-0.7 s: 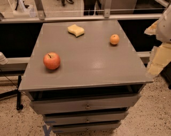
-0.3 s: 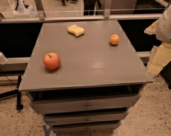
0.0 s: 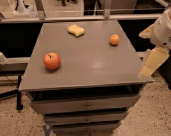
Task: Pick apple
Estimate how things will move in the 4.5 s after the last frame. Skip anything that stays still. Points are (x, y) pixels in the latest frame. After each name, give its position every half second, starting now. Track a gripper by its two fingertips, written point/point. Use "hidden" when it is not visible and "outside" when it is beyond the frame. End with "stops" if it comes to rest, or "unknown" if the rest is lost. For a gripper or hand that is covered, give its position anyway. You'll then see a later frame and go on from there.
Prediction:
red apple: (52, 61) (52, 61) (52, 61) (52, 61) (52, 61) (52, 61) (52, 61) (51, 57) (52, 54) (53, 52)
robot gripper: (140, 77)/(139, 36) (109, 83)/(113, 48) (88, 84)/(95, 52) (77, 83)/(86, 53) (71, 80)/(80, 51) (61, 76)/(72, 48) (51, 74)/(63, 48) (48, 67)/(55, 50) (47, 63)/(54, 49) (48, 61)/(54, 48)

